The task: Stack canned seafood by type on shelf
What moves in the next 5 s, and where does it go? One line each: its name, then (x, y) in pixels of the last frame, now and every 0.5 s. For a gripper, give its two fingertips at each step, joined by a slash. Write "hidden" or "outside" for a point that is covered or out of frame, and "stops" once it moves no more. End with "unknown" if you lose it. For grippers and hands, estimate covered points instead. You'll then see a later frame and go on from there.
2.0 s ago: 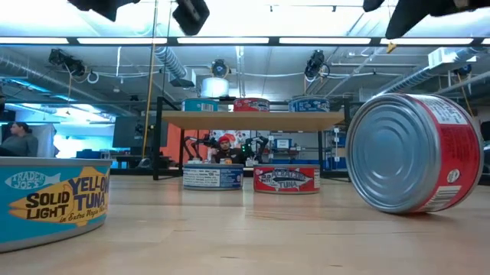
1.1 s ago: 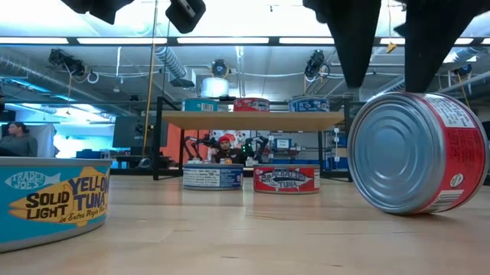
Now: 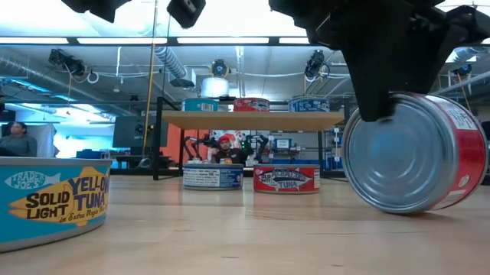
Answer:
red tuna can: (415, 153) (372, 63) (306, 59) (252, 80) (250, 88) (249, 96) (249, 100) (249, 101) stops
robot's right gripper: (378, 123)/(404, 127) (356, 41)/(367, 51) (307, 47)/(307, 46) (254, 72)/(254, 67) (251, 81)/(250, 76) (251, 88)/(250, 84) (252, 93)/(251, 88) (256, 99)/(254, 92) (259, 96)/(258, 89) (262, 63)/(263, 63) (236, 44)/(236, 44)

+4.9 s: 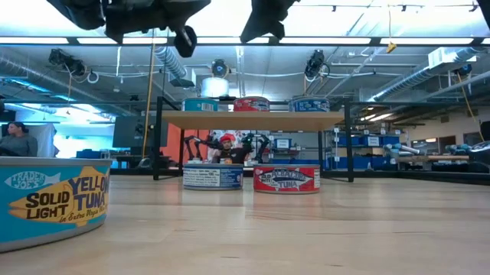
teal and yellow tuna can: (43, 203) (43, 203) (43, 203) (43, 203) (43, 203) (43, 203) (43, 203) (43, 203) (43, 203) (42, 204) (23, 208)
robot's left gripper: outside outside outside (220, 13)/(220, 13) (197, 41)/(197, 41) outside (59, 57)/(64, 41) (60, 140)/(72, 120) (46, 128)/(49, 114) (2, 175)/(1, 164) outside
robot's right gripper: (242, 40)/(242, 40) (262, 54)/(262, 54) (365, 54)/(365, 54) (463, 65)/(462, 66) (401, 79)/(399, 87) (467, 76)/(461, 86) (450, 74)/(443, 81) (435, 68)/(430, 74) (427, 68)/(422, 73) (420, 70)/(415, 74) (417, 70)/(413, 73)

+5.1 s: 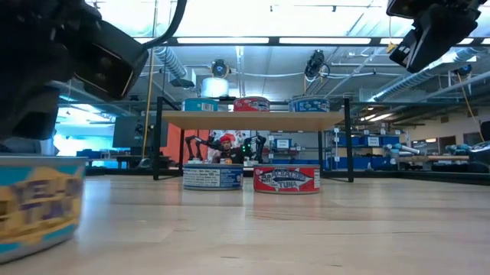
teal and yellow tuna can: (18, 209) (55, 214) (84, 218) (84, 218) (86, 216) (98, 190) (116, 148) (145, 147) (160, 148) (154, 148) (150, 147)
robot's left gripper: outside (36, 94)/(36, 94) (123, 77)/(123, 77) (86, 116)/(86, 115) (81, 161)/(81, 160) (106, 185)/(106, 185) (126, 184)/(126, 184) (136, 113)/(136, 113) (165, 22)/outside (148, 70)/(185, 3) (122, 88)/(154, 24)
robot's right gripper: (415, 68)/(411, 72) (412, 68)/(409, 70) (413, 68)/(409, 71) (408, 70)/(406, 72) (407, 71)/(405, 72) (400, 74)/(399, 75) (396, 76)/(395, 77) stops

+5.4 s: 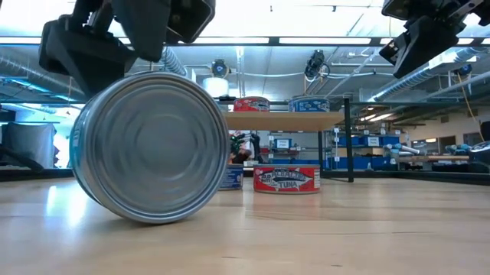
teal and yellow tuna can: (149, 147) (154, 119) (158, 90) (171, 86) (186, 87) (201, 88) (201, 94) (201, 99) (201, 104) stops
robot's left gripper: (114, 116)/(151, 61) (125, 140)/(157, 102) (145, 81)/(152, 59) (190, 49)/(196, 43) (193, 63)/(198, 64) (193, 80)/(195, 84) (195, 92)/(196, 95) (194, 96)/(195, 100) (194, 95)/(195, 98) (227, 66)/(227, 66) (278, 37)/(278, 37)
robot's right gripper: (398, 76)/(396, 77) (398, 76)/(396, 77) (397, 77)/(396, 78) (390, 81)/(388, 82) (388, 82)/(387, 83) (382, 78)/(381, 78) (381, 77)/(379, 78) (381, 77)/(380, 78) (381, 77)/(380, 78) (375, 72)/(374, 73) (358, 56)/(357, 57)

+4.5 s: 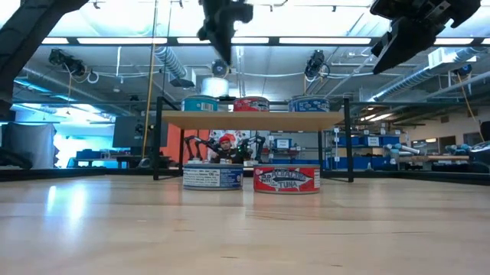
robot's left gripper: (227, 66)/(227, 66) (278, 37)/(278, 37) (298, 40)/(298, 40) (255, 28)/(255, 27) (222, 26)/(222, 26) (183, 62)/(183, 62) (172, 74)/(172, 74) (173, 80)/(173, 79) (176, 81)/(175, 80) (176, 91)/(177, 90) (192, 69)/(192, 68)
robot's right gripper: (375, 72)/(374, 73) (358, 56)/(357, 57) (350, 48)/(350, 49) (329, 46)/(329, 48) (305, 54)/(305, 54) (288, 50)/(288, 51) (300, 60)/(300, 61) (314, 52)/(314, 53) (262, 59)/(262, 61) (235, 111)/(238, 114) (230, 108)/(233, 111)

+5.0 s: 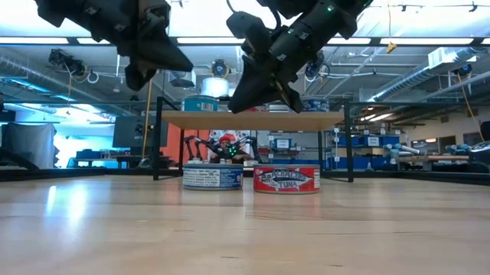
blue and white seafood can: (213, 176) (213, 176) (213, 176) (213, 176) (213, 176) (213, 176) (213, 176) (213, 176) (212, 177) (207, 177) (201, 179)
robot's left gripper: (192, 69)/(192, 68) (201, 51)/(201, 50) (204, 48)/(204, 47) (205, 49)/(206, 48) (181, 74)/(181, 74) (172, 83)/(172, 83) (172, 84)/(172, 83) (172, 83)/(172, 83) (172, 83)/(172, 83) (172, 82)/(172, 82) (176, 52)/(176, 52)
robot's right gripper: (230, 108)/(233, 111) (230, 108)/(233, 111) (236, 116)/(240, 119) (242, 132)/(247, 138) (239, 140)/(242, 144) (227, 125)/(230, 128) (225, 94)/(226, 97) (225, 157)/(225, 156) (219, 164)/(218, 161) (210, 171)/(210, 171) (191, 127)/(191, 128)

